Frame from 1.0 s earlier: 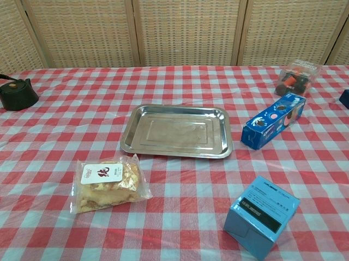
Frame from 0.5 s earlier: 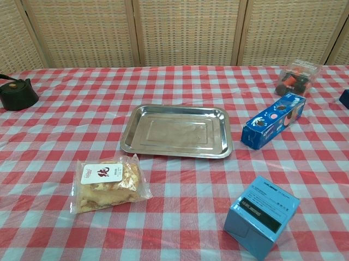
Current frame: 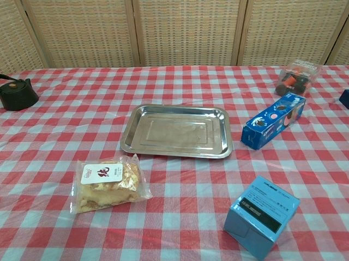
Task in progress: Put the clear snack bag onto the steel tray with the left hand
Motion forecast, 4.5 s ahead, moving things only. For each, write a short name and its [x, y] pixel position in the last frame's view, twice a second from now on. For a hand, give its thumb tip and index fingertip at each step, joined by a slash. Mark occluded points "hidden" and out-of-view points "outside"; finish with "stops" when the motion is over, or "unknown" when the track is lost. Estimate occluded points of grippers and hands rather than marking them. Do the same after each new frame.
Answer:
clear snack bag with pastry: [110, 184] [110, 184] [110, 184] [110, 184] [110, 179] [111, 162] [128, 102] [169, 99] [179, 116] [180, 127]
left robot hand: outside outside [51, 183]/[107, 123] [91, 207]/[149, 154] [115, 185]/[137, 171] [115, 165]/[135, 151] [131, 103]/[149, 88] [174, 100]/[188, 87] [183, 114]/[199, 102] [179, 116]/[209, 79]

